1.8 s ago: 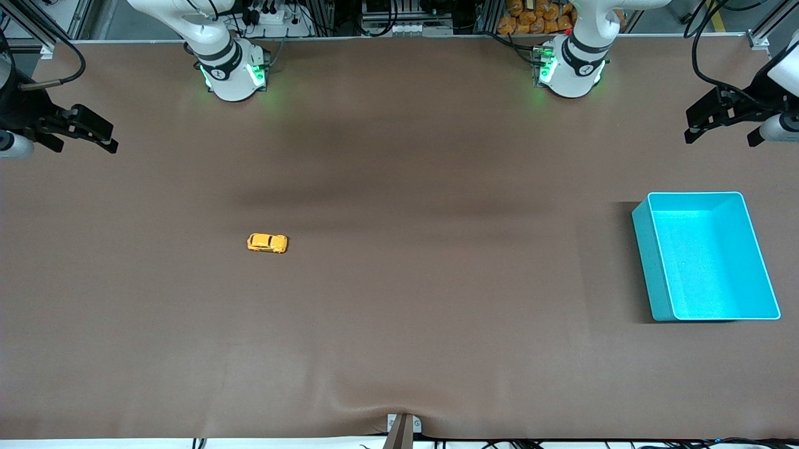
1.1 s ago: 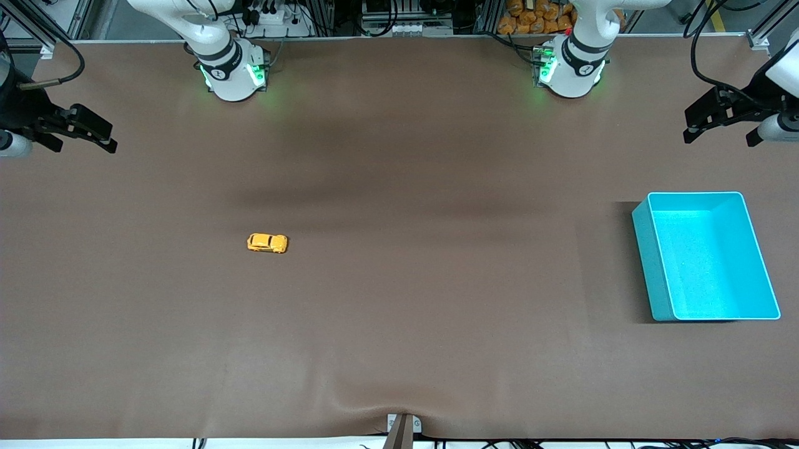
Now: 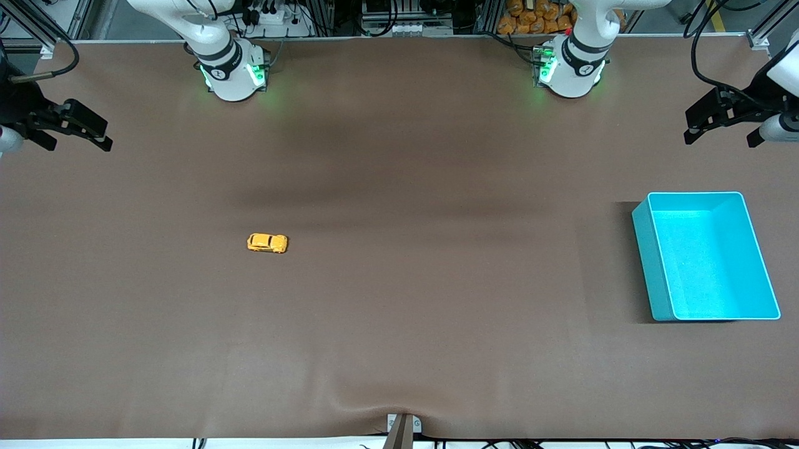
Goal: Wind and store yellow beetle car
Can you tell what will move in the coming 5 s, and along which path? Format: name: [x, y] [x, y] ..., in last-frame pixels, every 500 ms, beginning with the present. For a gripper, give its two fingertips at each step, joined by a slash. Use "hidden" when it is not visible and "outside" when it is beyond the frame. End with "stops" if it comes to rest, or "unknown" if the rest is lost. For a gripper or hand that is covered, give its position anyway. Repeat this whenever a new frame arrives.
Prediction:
robot's left gripper: [688, 141]/[745, 143] [688, 143]/[745, 146] [687, 154]/[746, 157] [674, 167]/[730, 170] [663, 167]/[718, 169] [654, 171]/[708, 173] [655, 176]/[710, 177] [654, 179]/[709, 181] [655, 181]/[709, 182] [632, 197]/[681, 199] [626, 200]/[675, 202]
robot's right gripper: [57, 146]/[108, 146] [95, 160]/[145, 157] [167, 173]/[213, 163] [216, 197]/[251, 175] [242, 219]/[259, 188] [254, 236]/[264, 205] [253, 252]/[259, 223] [257, 252]/[261, 230] [260, 249]/[262, 236] [258, 249]/[260, 236] [246, 249]/[248, 236]

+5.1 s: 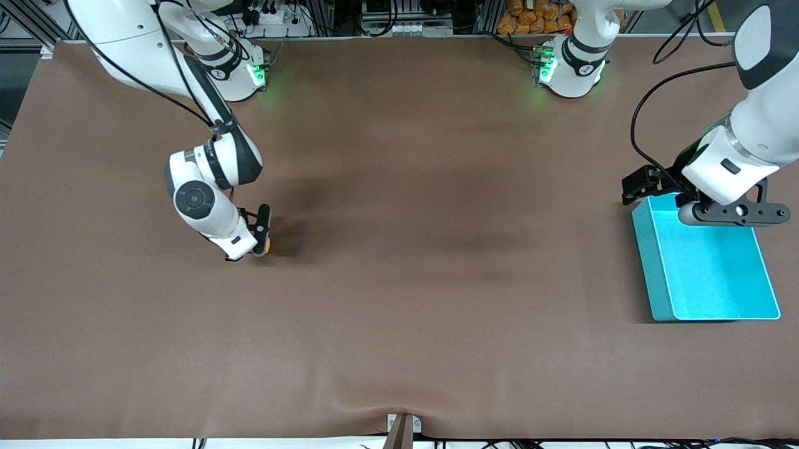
yellow beetle toy car: [251, 243] [232, 242] [214, 242] [198, 241] [177, 240] [161, 239] [157, 238] [219, 248] [423, 269] [618, 284] [610, 285]
robot's left gripper: [626, 201]/[674, 202] [615, 217]/[660, 214] [587, 245]/[624, 231] [580, 259]/[609, 237] [577, 269]/[598, 241] [578, 270]/[598, 241] [578, 271]/[597, 242] [579, 271]/[598, 242] [581, 272]/[599, 242] [582, 273]/[600, 243] [612, 281]/[621, 247]
robot's right gripper: [243, 249]/[245, 236] [223, 248]/[225, 235] [202, 248]/[205, 235] [190, 247]/[192, 234] [165, 245]/[169, 233] [153, 244]/[156, 231] [143, 242]/[147, 230] [129, 248]/[137, 216] [102, 245]/[110, 210] [70, 246]/[82, 206] [48, 241]/[73, 198]

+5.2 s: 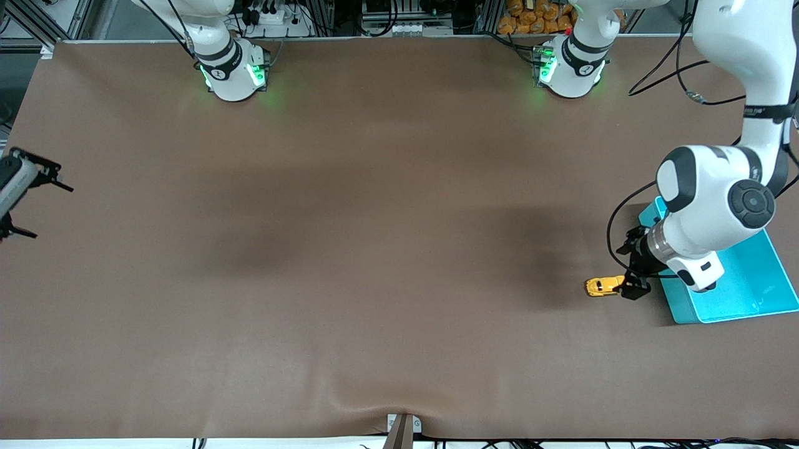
yellow beetle toy car: [607, 286] [607, 286] [607, 286] [607, 286] [612, 289] [662, 274] [717, 254] [729, 248] [717, 260] stops
robot's left gripper: [617, 289]/[619, 254] [630, 301]/[622, 266] [620, 299]/[614, 266] [618, 300]/[613, 271] [620, 298]/[618, 283] [668, 286]/[672, 270] [727, 263]/[739, 252] [726, 257]/[741, 253] [711, 267]/[727, 267] [713, 279]/[752, 283] [691, 268]/[730, 272]
robot's right gripper: [35, 233]/[68, 191] [31, 210]/[74, 171] [11, 189]/[61, 156] outside/[54, 152] outside/[49, 145] [21, 147]/[72, 146] [23, 148]/[75, 147] [22, 148]/[75, 147] [23, 149]/[75, 147] [23, 149]/[75, 148] [15, 148]/[68, 147]

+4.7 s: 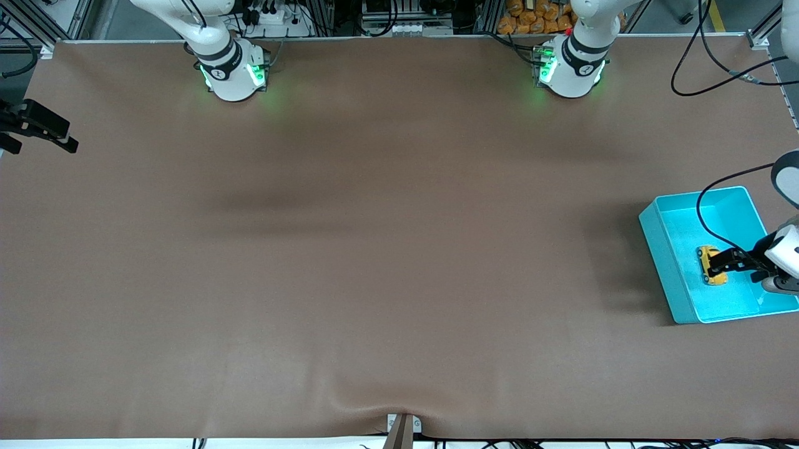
robot's left gripper: [711, 275]/[751, 279] [662, 263]/[701, 265] [597, 242]/[638, 243] [636, 226]/[683, 226] [652, 216]/[702, 216] [655, 216]/[705, 215] [673, 218]/[724, 216] [685, 220]/[736, 215] [684, 194]/[737, 191] [684, 160]/[740, 162] [671, 153]/[726, 158]

